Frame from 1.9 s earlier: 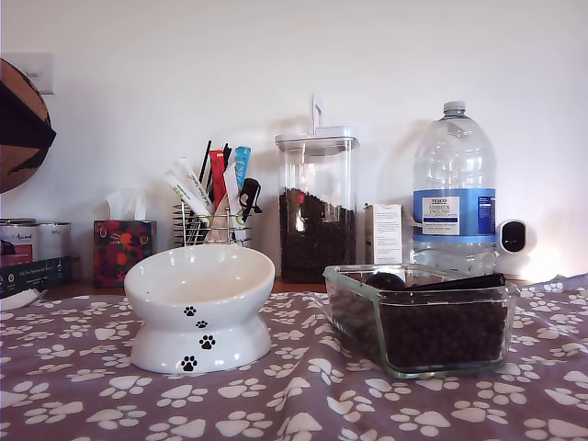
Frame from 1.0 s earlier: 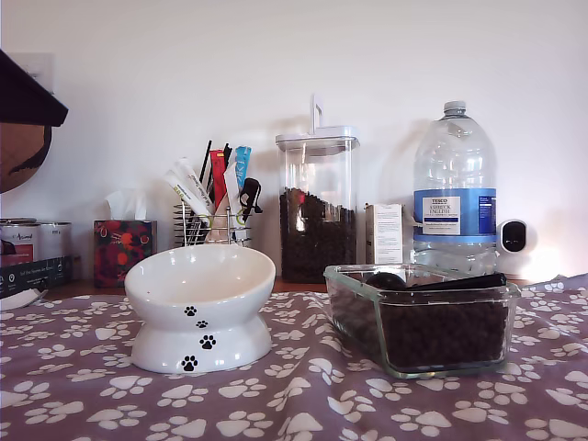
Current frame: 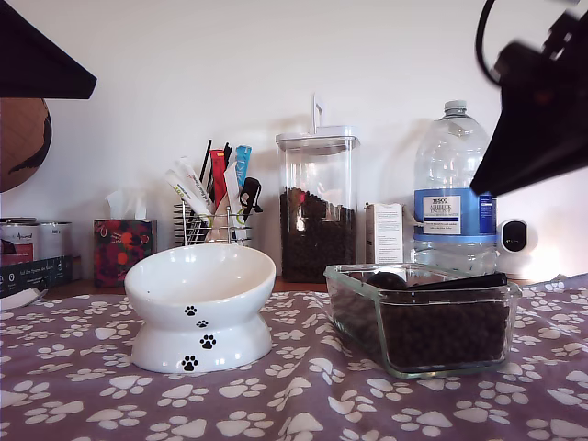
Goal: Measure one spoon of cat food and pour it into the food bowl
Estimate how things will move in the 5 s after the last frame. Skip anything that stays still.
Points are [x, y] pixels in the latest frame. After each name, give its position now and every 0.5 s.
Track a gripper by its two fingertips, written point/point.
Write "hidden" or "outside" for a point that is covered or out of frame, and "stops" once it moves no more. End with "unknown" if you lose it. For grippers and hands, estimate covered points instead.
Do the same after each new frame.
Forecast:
black measuring spoon: [434, 284] [434, 284] [434, 284] [435, 284] [438, 284] [439, 284] [439, 284] [439, 284] [439, 284] [439, 281] [430, 270]
left gripper: [95, 80]/[90, 96] [94, 83]/[89, 98] [92, 87]/[87, 103] [89, 95]/[83, 111] [87, 100]/[81, 116] stops
right gripper: [473, 189]/[492, 193] [432, 223]/[453, 225] [426, 252]/[447, 254] [437, 268]/[456, 269] [446, 277]/[464, 277] [451, 262]/[470, 263] [459, 271]/[483, 272] [460, 281]/[485, 283] [472, 298]/[488, 300] [474, 292]/[489, 294] [463, 280]/[476, 281]

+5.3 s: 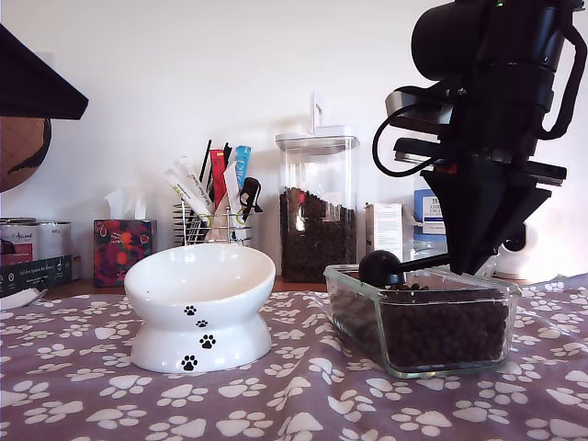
black measuring spoon: [424, 264] [413, 208] [415, 206] [417, 203] [423, 217] [436, 249] [447, 267] [452, 279] stops
right gripper: [457, 272]/[469, 273] [445, 214]/[458, 217] [448, 202]/[461, 207] [452, 189]/[464, 197] [458, 196]/[470, 206] [468, 229]/[481, 240] [478, 242]/[494, 255] [482, 235]/[499, 249] [491, 195]/[504, 205] [527, 127]/[537, 135] [556, 91]/[565, 97]

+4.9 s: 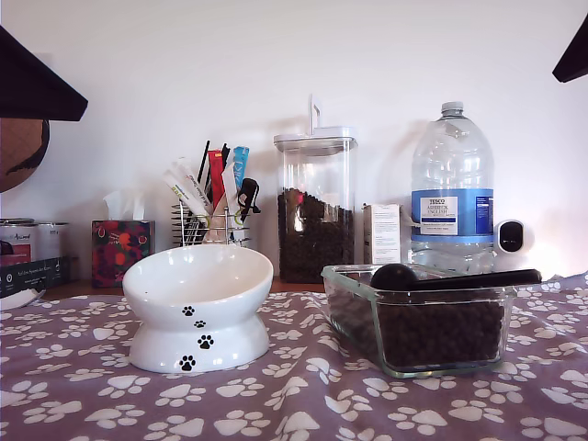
black measuring spoon: [452, 279] [452, 279] [452, 279] [452, 279] [449, 278] [443, 272] [443, 262] [448, 259] [451, 266] [450, 276] [450, 279]
right gripper: [555, 74]/[562, 79] [562, 163]/[574, 171] [547, 218]/[567, 239] [523, 253]/[529, 270] [518, 282]/[523, 295] [511, 278]/[518, 290] [486, 260]/[498, 271] [479, 249]/[493, 259] [477, 259]/[492, 270] [476, 278]/[494, 292] [492, 284]/[521, 307]

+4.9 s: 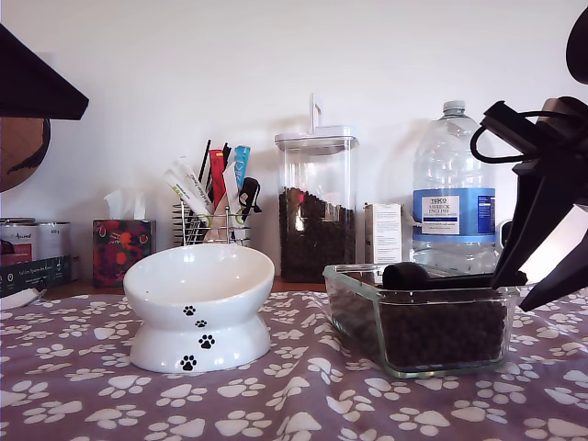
right gripper: [493, 286]/[522, 308] [484, 279]/[515, 303] [505, 230]/[542, 249] [503, 203]/[516, 209] [542, 83]/[548, 88] [526, 205]/[547, 210] [511, 268]/[536, 272] [498, 289]/[521, 293] [489, 271]/[510, 275] [489, 275]/[520, 280] [494, 290]/[514, 295]

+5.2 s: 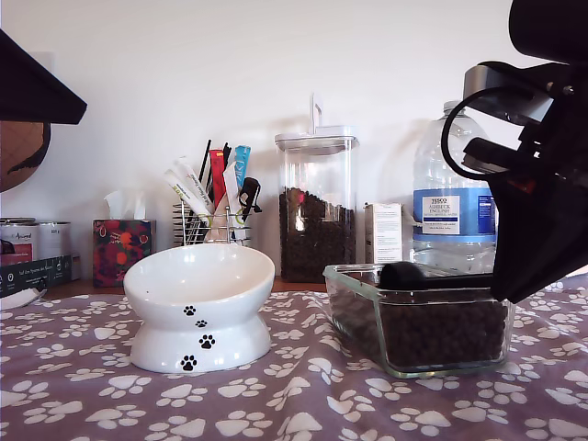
black measuring spoon: [448, 279] [444, 274] [443, 266] [451, 269] [445, 243] [443, 212] [456, 218] [454, 251] [454, 276] [457, 283] [457, 283]
right gripper: [496, 296]/[512, 300] [488, 289]/[503, 293] [475, 271]/[492, 277] [480, 267]/[497, 275] [473, 226]/[487, 237] [481, 185]/[490, 198] [494, 194]/[503, 207] [490, 234]/[501, 245] [494, 265]/[507, 280] [501, 273]/[519, 298] [498, 271]/[525, 303]

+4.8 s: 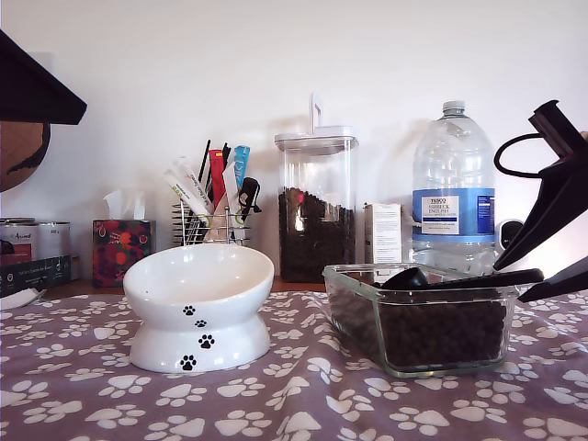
left gripper: [85, 106]/[79, 121] [85, 106]/[79, 121] [89, 103]/[83, 118] [87, 108]/[80, 124] [82, 119]/[74, 134] [90, 132]/[84, 146] [96, 140]/[89, 153] stops
right gripper: [495, 267]/[520, 299] [503, 277]/[532, 309] [538, 243]/[572, 276] [553, 175]/[568, 186] [544, 132]/[549, 139] [516, 181]/[522, 188] [501, 227]/[508, 236] [510, 265]/[519, 275] [509, 274]/[514, 282] stops

